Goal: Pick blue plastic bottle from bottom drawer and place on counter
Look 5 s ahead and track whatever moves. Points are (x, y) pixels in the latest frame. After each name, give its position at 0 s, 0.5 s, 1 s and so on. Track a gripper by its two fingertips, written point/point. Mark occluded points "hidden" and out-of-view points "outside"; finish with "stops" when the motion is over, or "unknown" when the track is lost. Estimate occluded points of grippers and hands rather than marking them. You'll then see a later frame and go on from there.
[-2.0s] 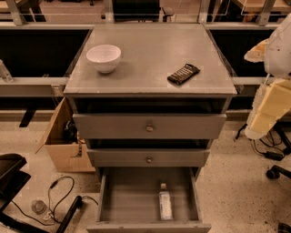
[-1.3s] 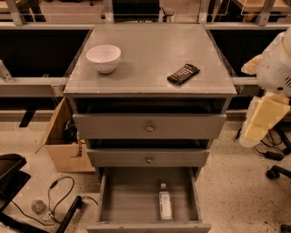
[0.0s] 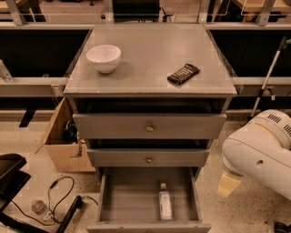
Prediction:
robot gripper with yellow fingers: (222, 195)/(231, 144) (214, 192)/(225, 145) (192, 183)/(211, 148) (182, 187)/(203, 159) (179, 190)/(201, 167) (178, 193)/(202, 172) (172, 196)/(200, 180) (166, 196)/(197, 187) (160, 197)/(194, 193) (153, 199)/(188, 197) (152, 200)/(186, 199)

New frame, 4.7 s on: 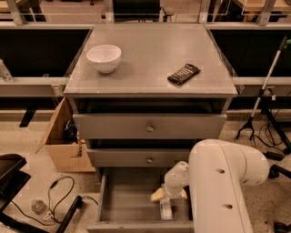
clear plastic bottle with blue label: (165, 202) (165, 202) (165, 202) (165, 202) (165, 202) (164, 202) (164, 201) (166, 199) (172, 193) (177, 184) (177, 178)
robot gripper with yellow fingers: (152, 199)/(186, 198) (152, 201)/(185, 200) (151, 203)/(184, 201) (151, 205)/(183, 203) (151, 207)/(182, 205) (154, 208)/(175, 206) (157, 206)/(173, 204) (159, 203)/(174, 200) (164, 199)/(180, 193) (169, 191)/(184, 182) (169, 184)/(184, 175)

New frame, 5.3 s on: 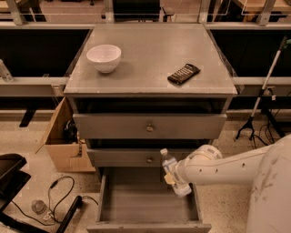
clear plastic bottle with blue label: (176, 174) (177, 172) (183, 156) (192, 133) (201, 111) (205, 96) (200, 77) (181, 52) (162, 44) (157, 42) (153, 35)
robot gripper with yellow fingers: (167, 180)/(182, 171) (168, 178)/(184, 168) (173, 162)/(189, 152) (180, 139)/(198, 129) (188, 116)/(206, 106) (191, 102)/(209, 91) (186, 84)/(204, 72) (169, 61)/(188, 48) (151, 51)/(170, 39) (146, 49)/(166, 37) (143, 41)/(162, 30)

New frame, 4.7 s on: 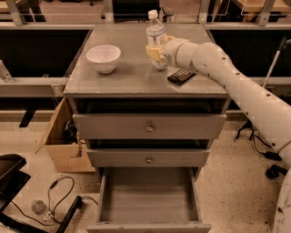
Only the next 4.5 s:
clear plastic bottle with blue label: (157, 42) (151, 32) (150, 29) (150, 31) (152, 31) stops
robot gripper with yellow fingers: (146, 49)/(166, 37) (141, 37)/(160, 26) (139, 35)/(159, 25) (140, 36)/(160, 27) (141, 36)/(161, 28) (141, 36)/(162, 29) (140, 38)/(162, 29) (135, 42)/(166, 29) (130, 44)/(172, 26) (137, 37)/(183, 14)

